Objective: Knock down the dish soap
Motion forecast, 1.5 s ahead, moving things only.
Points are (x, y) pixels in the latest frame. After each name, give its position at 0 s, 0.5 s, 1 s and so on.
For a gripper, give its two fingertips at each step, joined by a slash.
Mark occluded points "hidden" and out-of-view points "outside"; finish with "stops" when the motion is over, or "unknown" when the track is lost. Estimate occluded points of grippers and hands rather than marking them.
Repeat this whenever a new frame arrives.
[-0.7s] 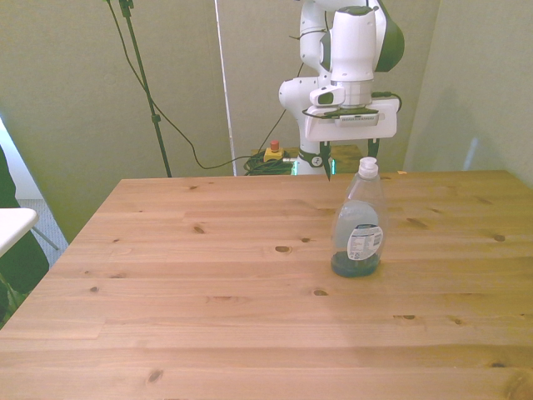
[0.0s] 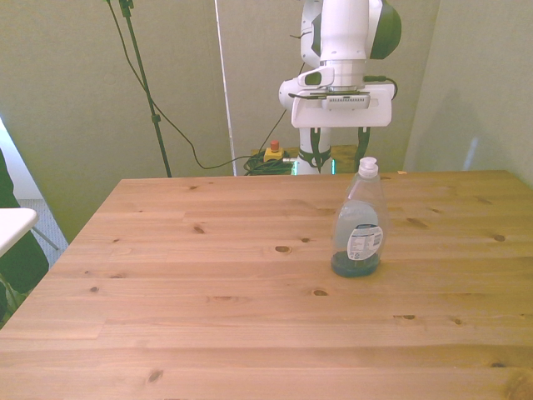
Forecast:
clear dish soap bottle: (360, 222) (360, 222) (360, 222) (366, 234)
gripper: (320, 167)/(355, 167) (328, 186)/(350, 187) (344, 202)/(352, 202) (358, 206)/(358, 206)

